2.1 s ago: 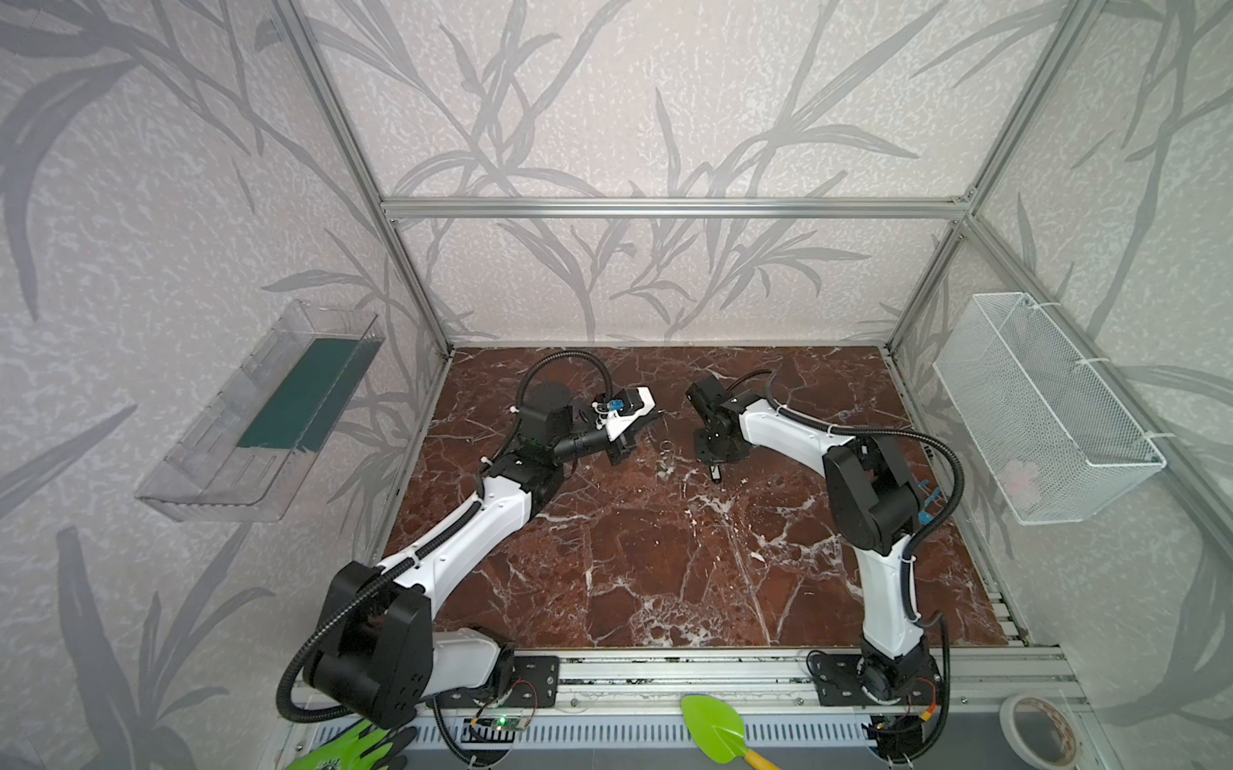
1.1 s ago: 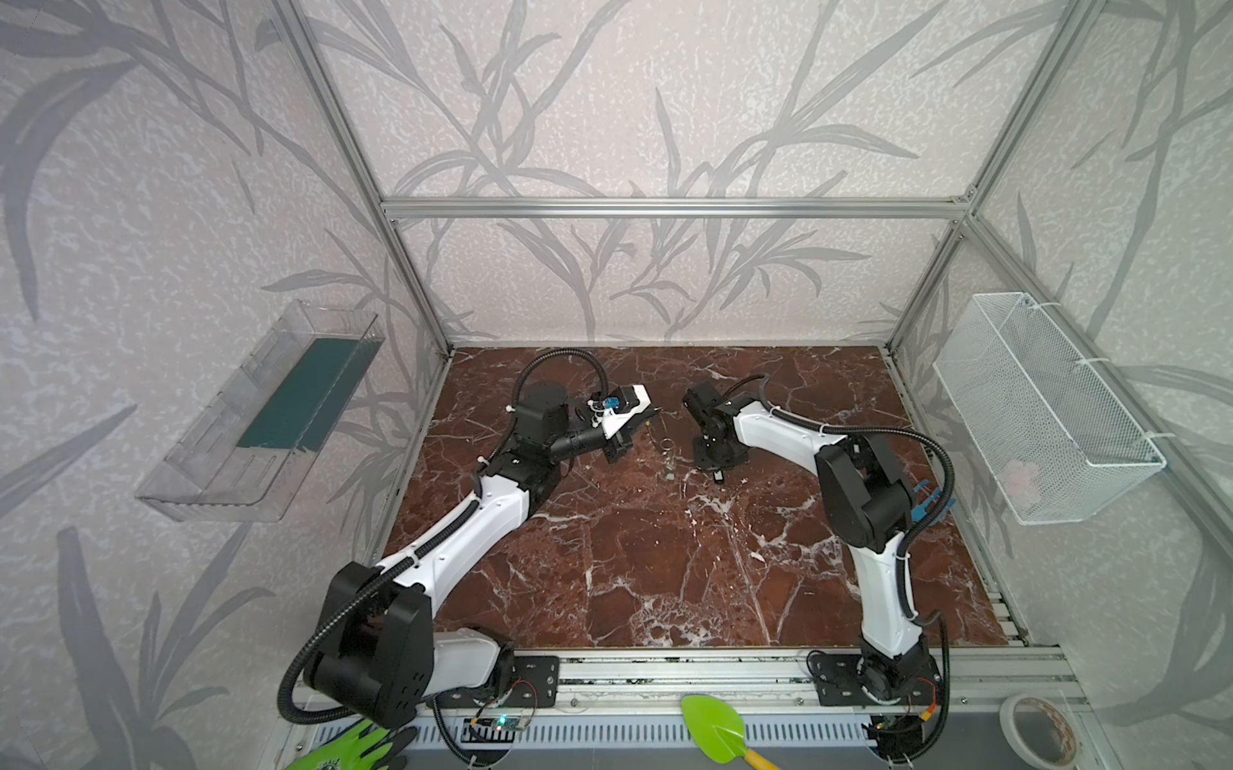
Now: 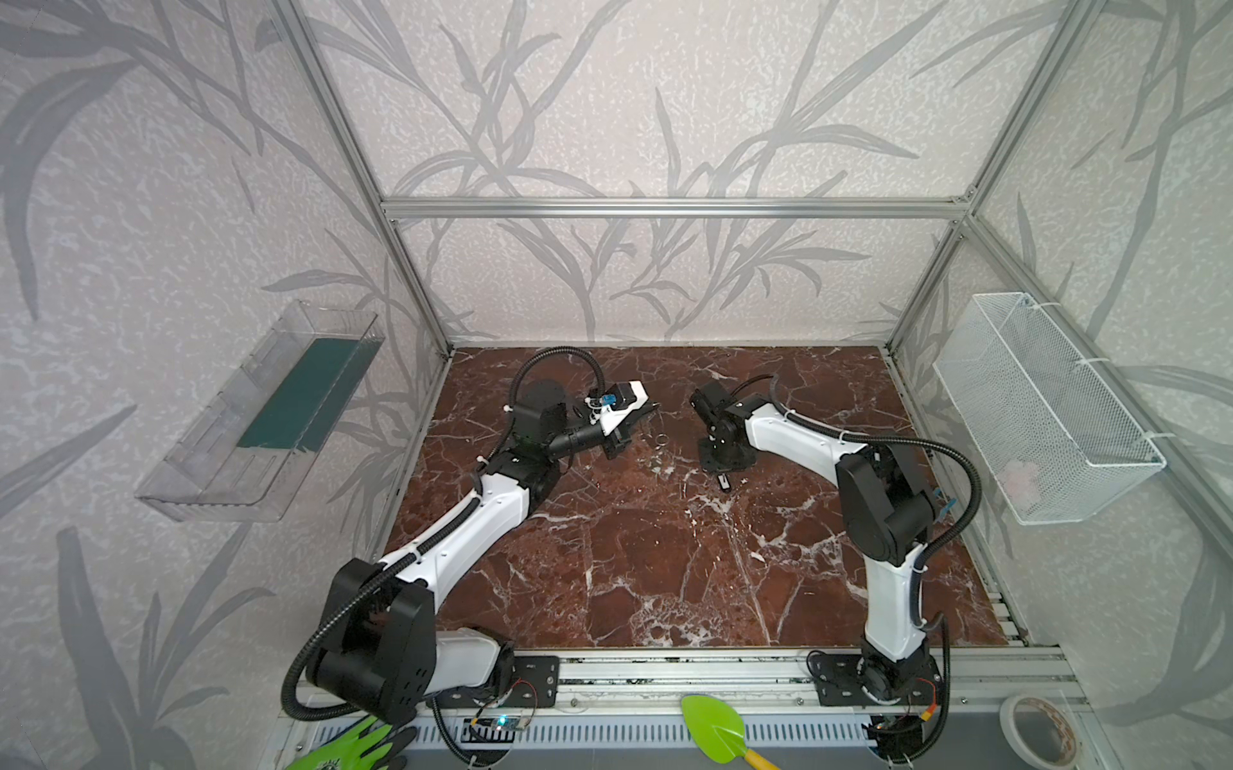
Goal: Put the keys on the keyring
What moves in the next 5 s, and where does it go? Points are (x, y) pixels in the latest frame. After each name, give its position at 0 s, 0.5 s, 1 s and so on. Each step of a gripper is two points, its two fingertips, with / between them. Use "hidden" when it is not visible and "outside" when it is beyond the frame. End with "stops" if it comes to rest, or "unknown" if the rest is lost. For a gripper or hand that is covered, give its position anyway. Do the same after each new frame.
metal keyring holder with yellow piece: (657, 433) (655, 431) (655, 431) (651, 429) (651, 427) (664, 431) (677, 434) stops
key with black tag: (724, 481) (724, 481) (724, 481) (724, 481) (724, 481) (714, 463) (703, 444) (699, 442) stops
left gripper: (659, 404)/(659, 408) (657, 402)/(657, 406) (657, 402)/(657, 406) (653, 400)/(653, 404) (651, 398)/(651, 402) (664, 408)/(664, 412) (677, 418)/(677, 422) (682, 423)/(682, 427) stops
right gripper: (707, 468)/(722, 472) (705, 472)/(722, 474) (705, 470)/(722, 472) (705, 470)/(722, 472) (717, 481)/(724, 487) (711, 459)/(716, 464) (706, 437)/(707, 442) (703, 434)/(703, 438) stops

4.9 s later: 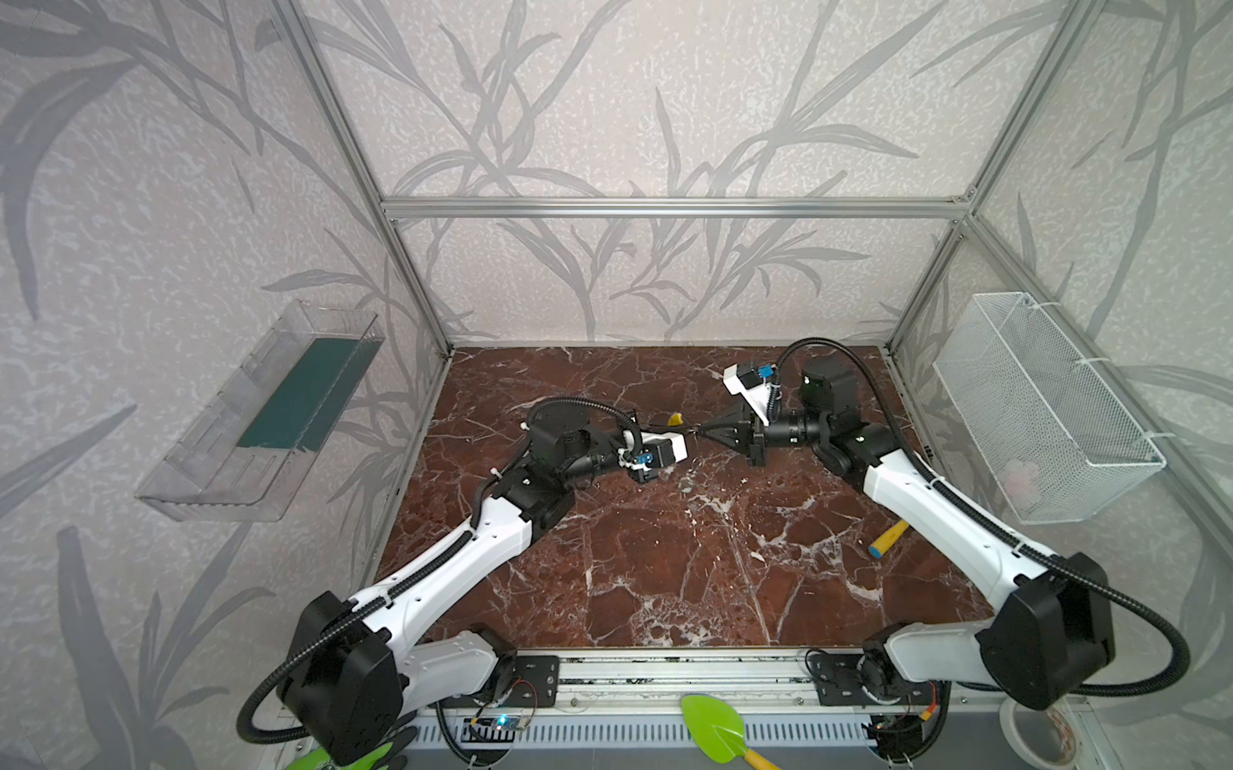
left gripper: (686, 425)/(686, 429) (689, 424)/(689, 427) (693, 424)/(693, 427) (695, 424)/(695, 427) (693, 422)/(693, 426) (692, 423)/(692, 427) (693, 411)/(693, 415) stops
right gripper: (697, 427)/(697, 431) (701, 426)/(701, 430) (704, 427)/(704, 431) (705, 427)/(705, 431) (702, 425)/(702, 428) (702, 424)/(702, 429) (721, 410)/(720, 428) (721, 404)/(720, 423) (714, 400)/(714, 418) stops

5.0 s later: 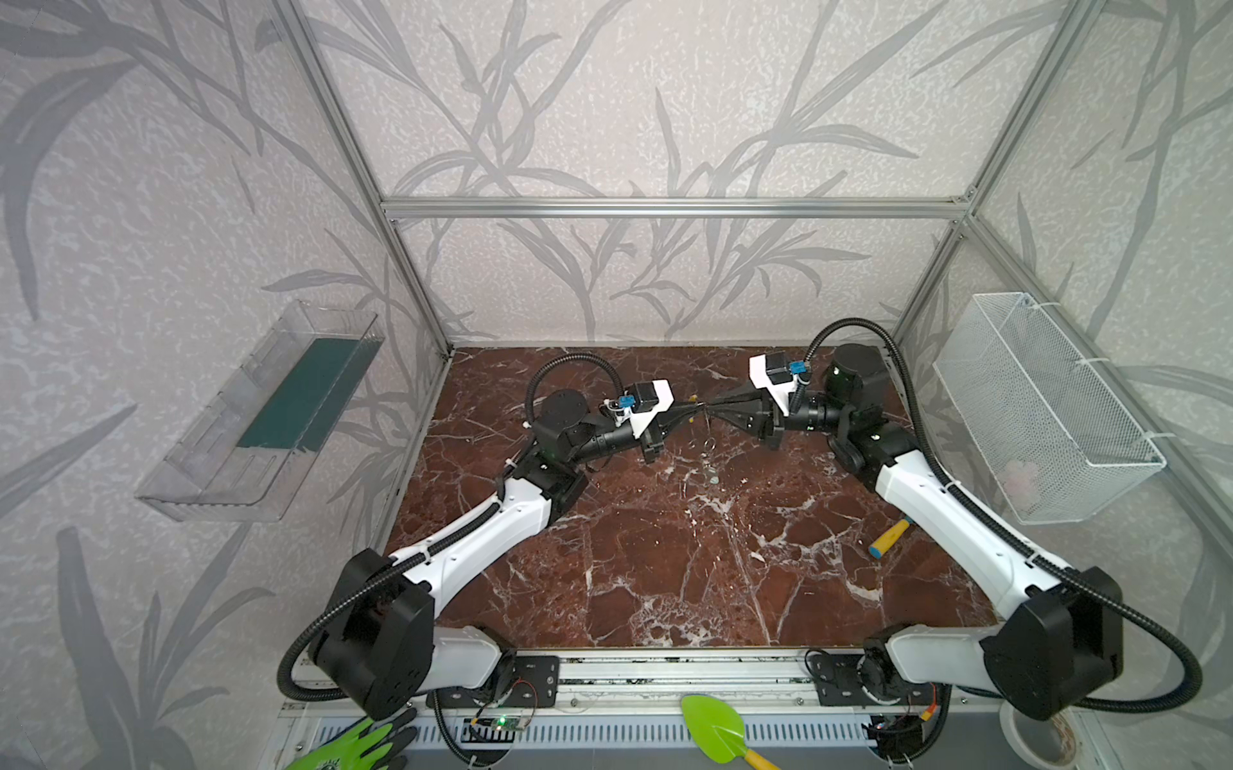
metal keyring holder with yellow piece: (692, 420) (692, 416) (692, 426) (687, 440) (686, 452) (686, 452) (688, 450) (692, 446) (693, 440) (694, 431) (691, 426)
key with black tag: (707, 416) (707, 418) (712, 427) (709, 443) (709, 456) (709, 456) (709, 456) (708, 451) (707, 438) (709, 423) (709, 417)
left gripper: (699, 404)/(699, 408) (701, 402)/(701, 406) (703, 411)/(703, 415) (701, 426)/(701, 430) (699, 439)/(699, 443) (697, 443)/(697, 447) (701, 441)/(701, 445) (704, 435)/(704, 438) (705, 424)/(705, 428) (707, 411)/(707, 415) (706, 403)/(706, 407)
right gripper: (705, 402)/(705, 408) (707, 402)/(707, 408) (708, 412)/(708, 416) (703, 430)/(703, 434) (703, 443)/(703, 447) (703, 443)/(703, 447) (701, 443)/(701, 447) (703, 438)/(703, 444) (708, 426)/(708, 436) (711, 414)/(711, 427) (709, 408)/(709, 420)

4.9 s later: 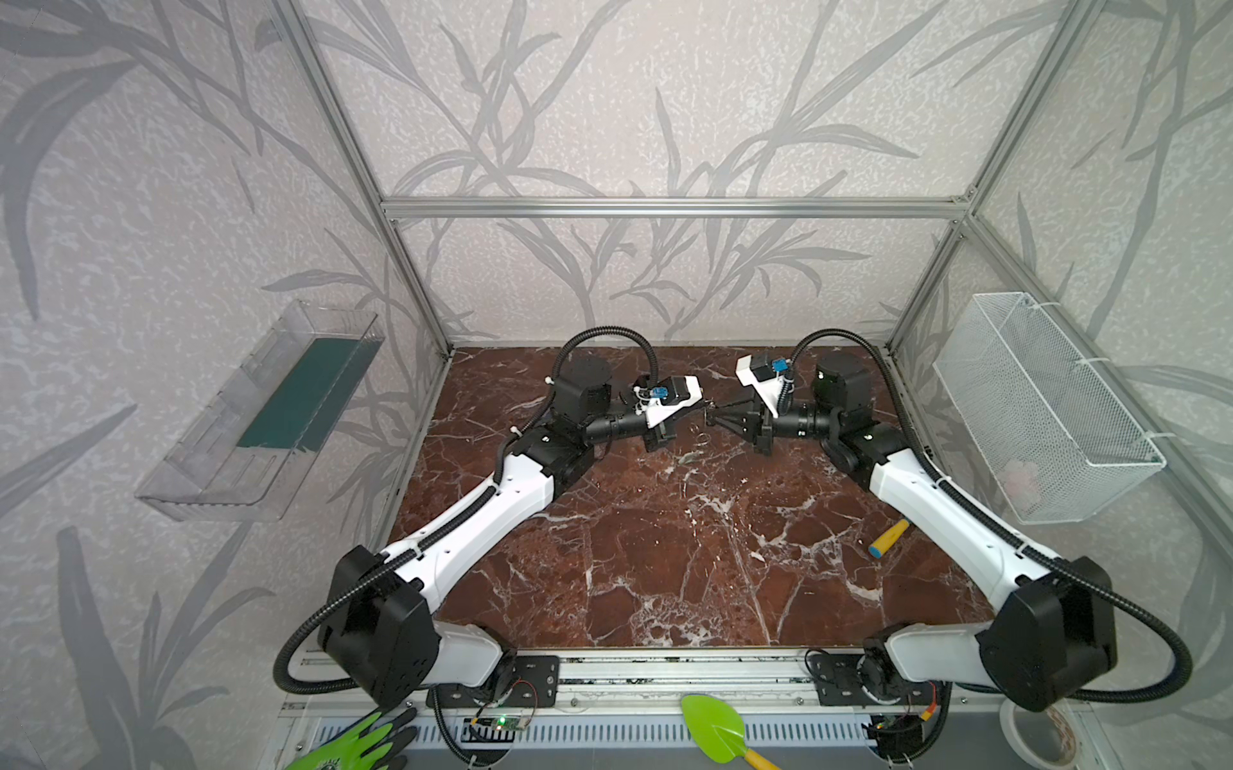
key with black tag: (709, 418) (707, 414) (703, 410) (705, 417) (707, 422) (707, 422) (709, 424) (707, 435) (709, 447) (711, 445) (714, 435)
left gripper: (707, 404)/(707, 408) (701, 398)/(701, 402) (699, 391)/(699, 395) (701, 398)/(701, 402) (703, 401)/(703, 405) (704, 402)/(704, 406) (705, 405)/(705, 408) (707, 416)/(707, 420) (709, 429)/(709, 433) (713, 429)/(713, 433) (716, 419)/(716, 423)
right gripper: (709, 408)/(709, 420) (707, 410)/(707, 420) (703, 404)/(703, 412) (718, 397)/(718, 413) (718, 396)/(718, 411) (707, 403)/(707, 408) (708, 407)/(708, 411) (704, 422)/(704, 425) (707, 433)/(707, 437) (707, 435)/(707, 439) (718, 441)/(718, 452)

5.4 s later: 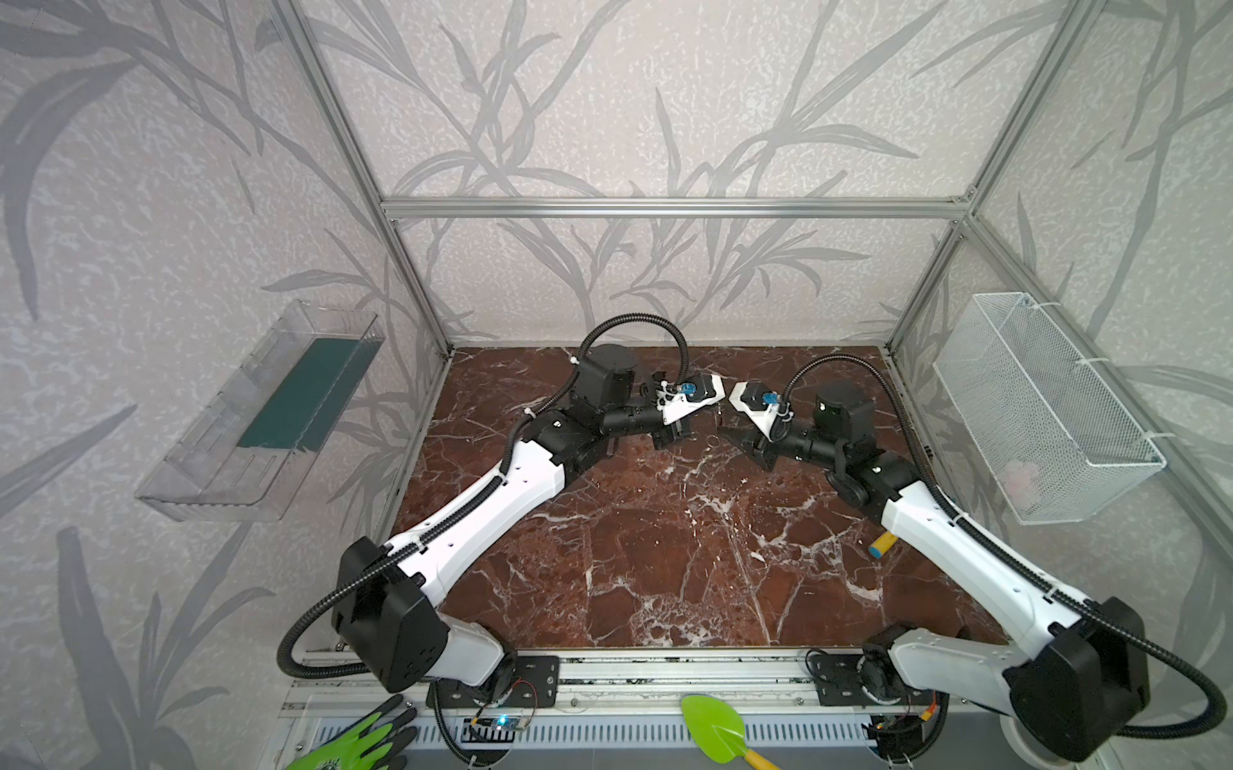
metal keyring holder with yellow piece: (707, 418) (705, 408) (705, 404) (706, 410) (713, 417) (718, 415) (725, 416) (732, 425) (724, 435) (717, 431) (713, 431)
right gripper: (721, 427)/(721, 435) (721, 402)/(719, 410) (721, 395)/(719, 402) (738, 390)/(735, 402) (733, 389)/(731, 400) (720, 390)/(720, 397) (718, 397)/(718, 402) (720, 410)/(720, 414) (719, 422)/(719, 429) (726, 415)/(727, 429) (732, 404)/(732, 422)

